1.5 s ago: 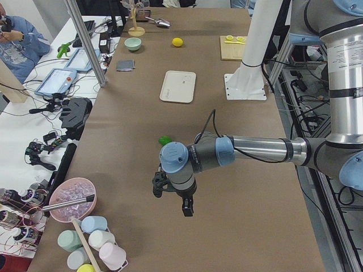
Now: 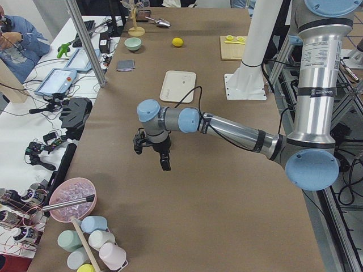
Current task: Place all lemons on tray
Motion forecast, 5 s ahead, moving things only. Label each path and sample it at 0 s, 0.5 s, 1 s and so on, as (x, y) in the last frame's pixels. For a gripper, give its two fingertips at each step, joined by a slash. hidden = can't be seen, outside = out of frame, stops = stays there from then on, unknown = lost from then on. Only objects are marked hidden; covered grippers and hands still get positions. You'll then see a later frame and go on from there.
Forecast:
green lime: hidden hidden hidden (165, 141) (165, 141) (165, 140) (164, 140) (164, 139) (163, 130) (163, 119) (162, 108)
yellow lemon: (178, 42) (178, 42) (178, 42) (178, 42) (178, 42) (178, 42) (178, 42) (178, 42) (174, 47) (170, 53) (168, 60)
left gripper: (167, 171)/(167, 168) (165, 160)/(165, 157) (163, 149)/(164, 146) (162, 140)/(163, 138) (165, 141)/(165, 137) (167, 142)/(167, 137) (167, 142)/(166, 137) (166, 141)/(166, 137) (166, 133)/(165, 128) (165, 121)/(164, 116) (165, 110)/(164, 105)
right gripper: outside outside outside (176, 23)/(176, 21) (175, 32)/(176, 30) (175, 40)/(176, 38) (176, 42)/(177, 39) (177, 45)/(177, 41) (175, 49)/(175, 46) (170, 55)/(170, 52) (168, 61)/(168, 57)

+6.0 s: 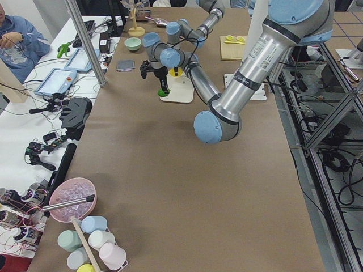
green lime: (163, 92) (167, 88) (171, 84) (171, 88) (171, 91) (171, 92) hidden hidden hidden (171, 92) (171, 92)
left gripper: (167, 94)/(165, 90) (171, 90)/(169, 86) (175, 86)/(173, 82) (174, 88)/(173, 85) (173, 90)/(173, 88) (174, 91)/(172, 88) (172, 117)/(170, 115) (173, 144)/(171, 141) (175, 169)/(174, 167) (180, 194)/(180, 191) (190, 212)/(190, 210)
right gripper: (176, 75)/(176, 70) (174, 65)/(174, 61) (172, 56)/(172, 53) outside outside outside outside outside outside outside outside

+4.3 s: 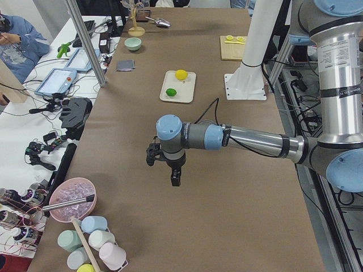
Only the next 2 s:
left gripper: (176, 186)/(176, 184) (187, 209)/(187, 206) (192, 214)/(192, 211) (196, 216)/(196, 213) (199, 218)/(199, 215)

